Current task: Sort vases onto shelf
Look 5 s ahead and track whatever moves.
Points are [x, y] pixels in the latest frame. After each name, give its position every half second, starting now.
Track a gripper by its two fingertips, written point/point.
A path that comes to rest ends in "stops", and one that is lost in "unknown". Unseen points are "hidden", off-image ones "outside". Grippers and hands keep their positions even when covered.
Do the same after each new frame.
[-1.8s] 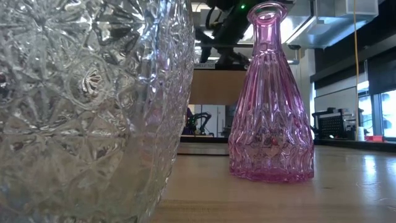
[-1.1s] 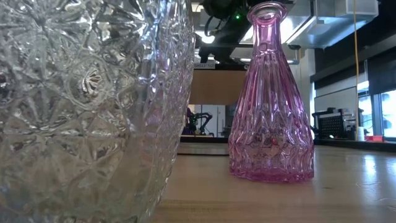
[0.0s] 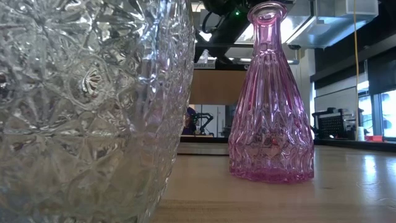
right gripper: [195, 63]/[207, 63] [196, 63]/[207, 63] [198, 64]/[209, 63] [199, 63]/[210, 62] [201, 41]/[211, 43] [202, 21]/[212, 26] [203, 18]/[212, 23] [207, 15]/[217, 19] [208, 14]/[218, 18] [212, 11]/[221, 16] [214, 10]/[223, 16]

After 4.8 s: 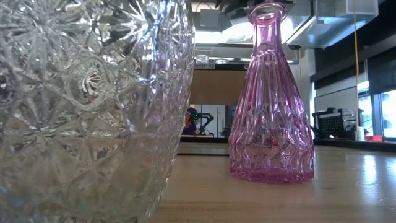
right gripper: [215, 8]/[224, 14] [212, 13]/[222, 18] [209, 10]/[218, 16] [205, 7]/[214, 14] [205, 7]/[214, 14] [209, 11]/[219, 16] [216, 12]/[226, 17] outside outside outside outside

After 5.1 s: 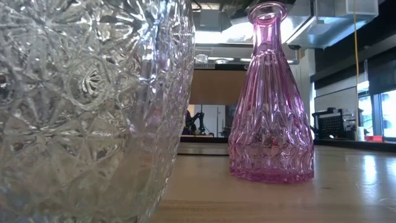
wide-rimmed red glass vase: hidden hidden hidden [198, 64] [208, 66] [217, 68] [222, 69] stops
right gripper: outside outside outside outside outside outside outside outside outside [280, 75]/[292, 77] [284, 93]/[296, 95]
left gripper: outside outside outside [189, 64]/[196, 63] [198, 67]/[205, 65] [208, 69]/[215, 68] [213, 70]/[221, 68] [208, 69]/[217, 67] [198, 67]/[207, 65] outside outside

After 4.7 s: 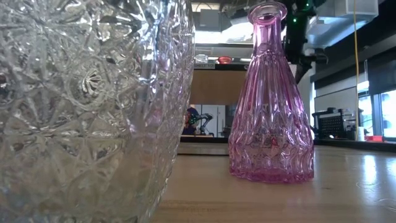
wide-rimmed red glass vase: [224, 69] [224, 69] [224, 69] [224, 69] [224, 69] [224, 69] [224, 69] [207, 69] [204, 68] stops
narrow red glass vase: [274, 135] [274, 135] [274, 135] [274, 135] hidden hidden [255, 66] [239, 63] [229, 61] [227, 62] [226, 64]
right gripper: [283, 83]/[295, 85] [285, 99]/[297, 102] [279, 109]/[292, 111] [278, 110]/[286, 111] [275, 88]/[281, 90] [266, 70]/[272, 71] [255, 54]/[261, 55] [235, 57]/[243, 58] [225, 50]/[235, 53] [223, 54]/[233, 56] [220, 58]/[231, 59]

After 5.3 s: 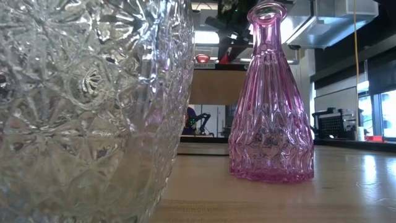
right gripper: [218, 60]/[230, 61] outside outside outside outside outside outside outside [248, 26]/[260, 28] stops

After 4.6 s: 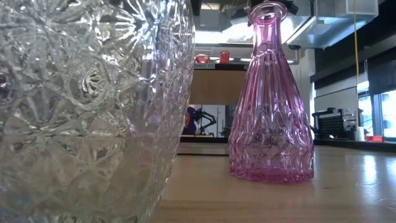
right gripper: [249, 26]/[260, 28] [245, 25]/[257, 28] [220, 32]/[230, 41] [195, 39]/[204, 53] [195, 51]/[206, 60] [193, 57]/[205, 64] [192, 61]/[206, 65] [193, 63]/[210, 65] stops

